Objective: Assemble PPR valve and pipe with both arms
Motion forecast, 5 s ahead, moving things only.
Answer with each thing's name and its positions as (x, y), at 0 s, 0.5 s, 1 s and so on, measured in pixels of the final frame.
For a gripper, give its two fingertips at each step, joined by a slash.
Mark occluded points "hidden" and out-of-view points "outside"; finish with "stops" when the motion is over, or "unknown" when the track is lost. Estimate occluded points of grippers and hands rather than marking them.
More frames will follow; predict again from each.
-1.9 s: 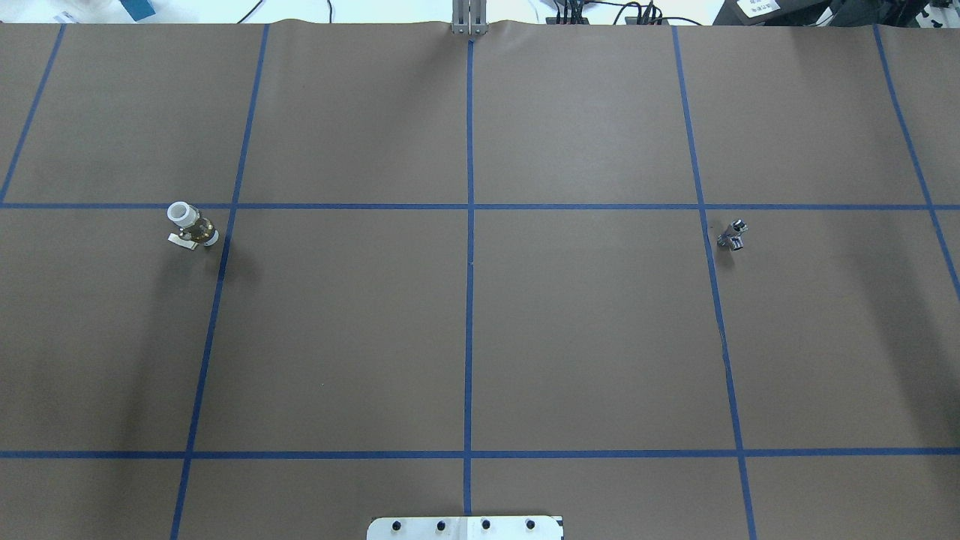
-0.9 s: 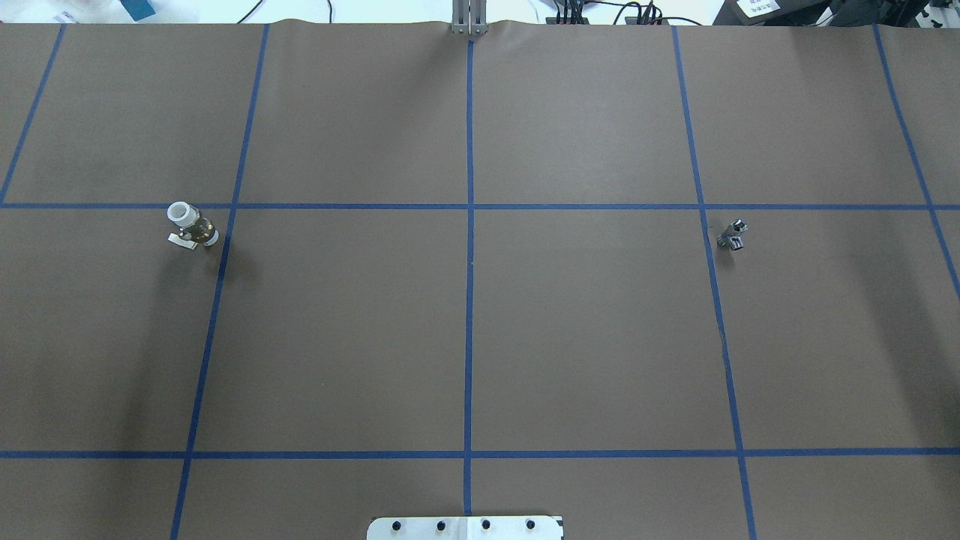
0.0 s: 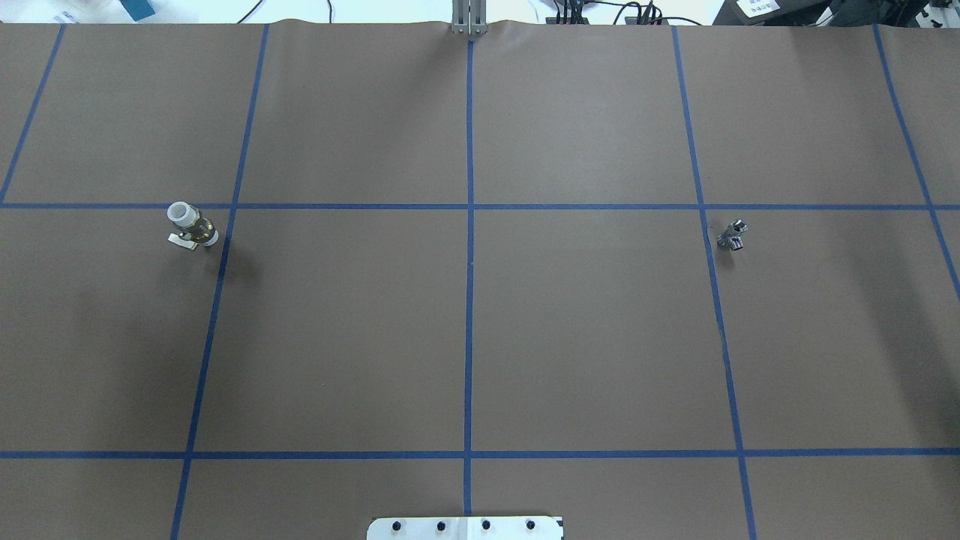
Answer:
robot's left gripper: outside (15, 172)/(73, 180) (122, 214)/(181, 218) (154, 228)/(212, 232) (155, 229)/(212, 233) (156, 228)/(213, 232) (162, 227)/(214, 231) (169, 228)/(210, 231) (170, 228)/(206, 230) stops

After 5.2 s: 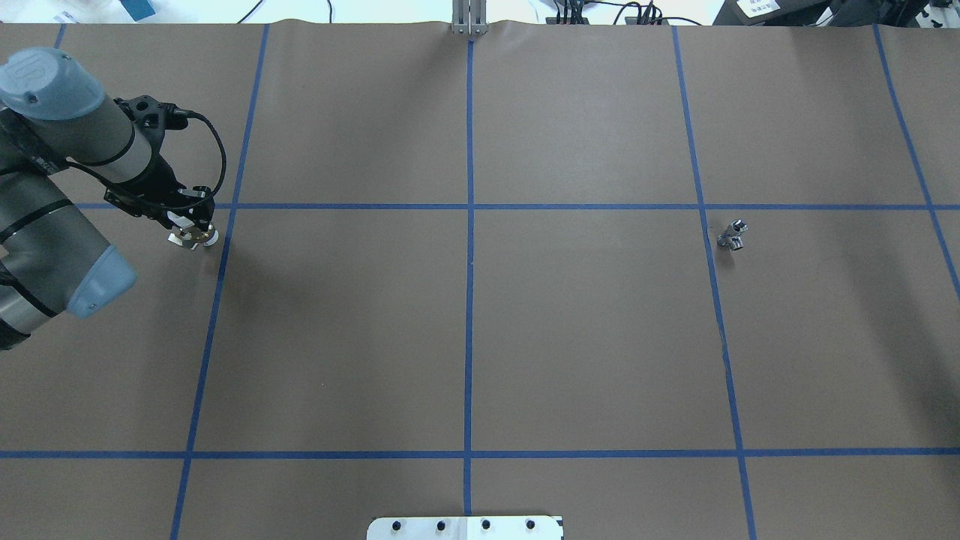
white and brass PPR valve: (192, 228) (192, 222) (202, 191) (298, 156) (418, 156) hidden (468, 228) stops
robot's left gripper: (172, 224)/(205, 226) (173, 223)/(202, 224) (182, 187)/(212, 188) (281, 158)/(315, 155) (420, 180)/(452, 177) (446, 205)/(475, 203) (452, 220)/(480, 219) (453, 225)/(481, 224) (450, 227)/(478, 227) (439, 223)/(491, 223) (429, 205)/(486, 204)

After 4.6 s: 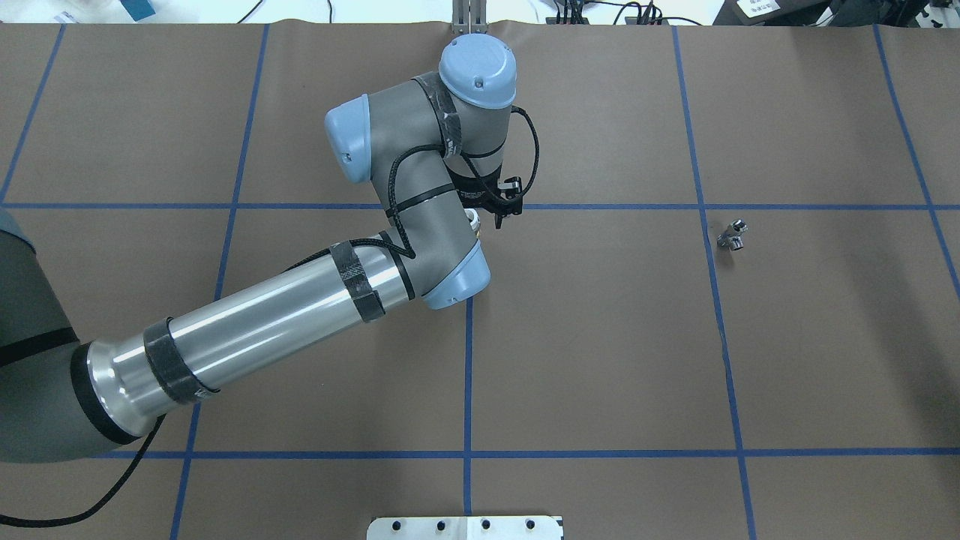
robot's left gripper: (438, 223)/(492, 222) (422, 199)/(479, 199) (304, 181)/(366, 189) (248, 167)/(311, 178) (241, 165)/(305, 176) stops
robot's right gripper: outside outside (898, 168)/(956, 163) (776, 202)/(828, 193) (728, 227)/(777, 215) (709, 228)/(758, 216) (707, 234)/(753, 223) (708, 239)/(751, 229) (711, 240)/(746, 232) stops

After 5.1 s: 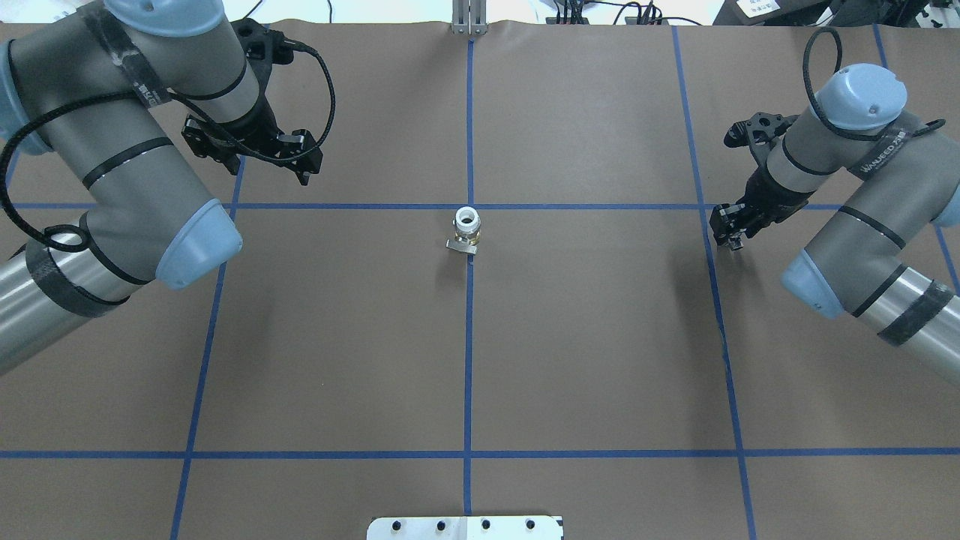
small chrome pipe fitting: (734, 235) (732, 235) (731, 232) (728, 191) (656, 147) (553, 142) (474, 166) hidden hidden hidden hidden
robot's left gripper: (239, 169)/(303, 179) (239, 169)/(303, 178) (239, 169)/(302, 178) (237, 169)/(300, 179) (211, 168)/(274, 182) (180, 173)/(240, 190) (176, 177)/(235, 194) stops
robot's right gripper: (715, 241)/(742, 234) (717, 240)/(740, 235) (721, 235)/(735, 232) (726, 194)/(740, 192) (659, 136)/(676, 137) (527, 134)/(545, 139) (462, 176)/(480, 179) (452, 193)/(469, 195) (454, 202)/(471, 204) stops

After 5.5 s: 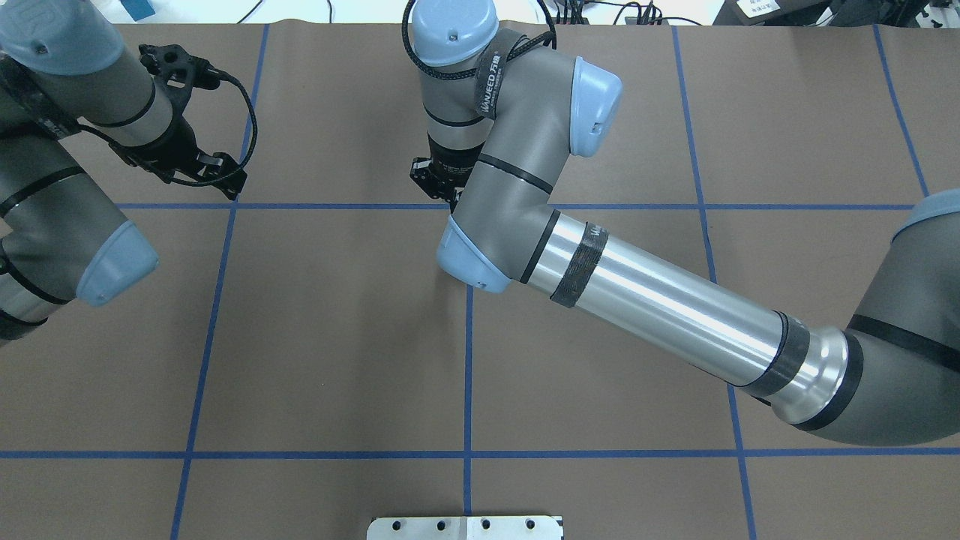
robot's right gripper: (455, 211)/(472, 213) (457, 210)/(474, 212) (456, 211)/(473, 213) (455, 212)/(472, 214) (456, 213)/(473, 215) (456, 213)/(473, 215) (455, 213)/(472, 215) (455, 213)/(472, 215) (448, 211)/(481, 215) (439, 207)/(495, 214) (440, 208)/(495, 215)

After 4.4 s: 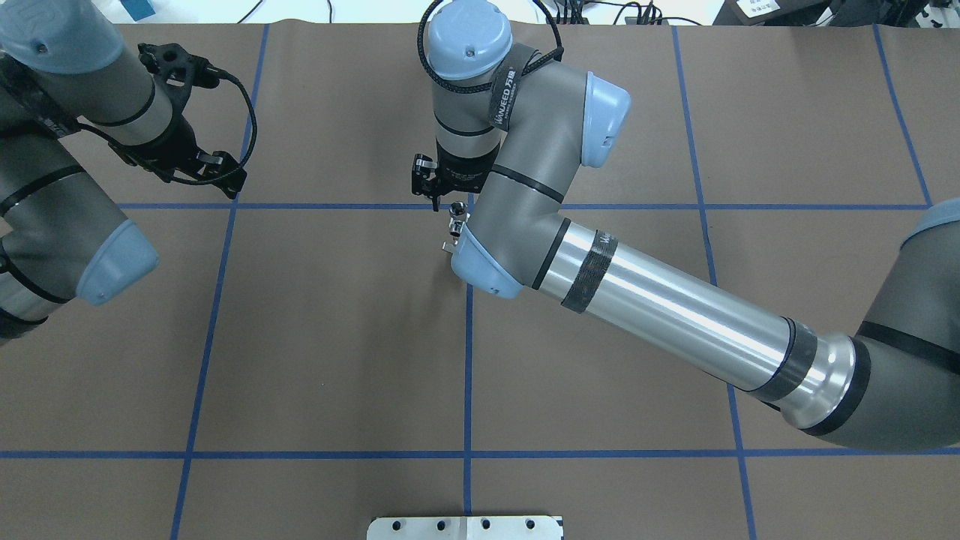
robot's left gripper: (172, 177)/(232, 192) (173, 176)/(232, 191) (171, 175)/(231, 190) (169, 173)/(229, 188) (122, 159)/(185, 173) outside outside outside outside stops
robot's right gripper: (438, 207)/(494, 214) (440, 208)/(496, 215) (439, 207)/(493, 215) (428, 183)/(490, 193) (568, 142)/(635, 149) (838, 140)/(905, 128) outside outside outside outside outside

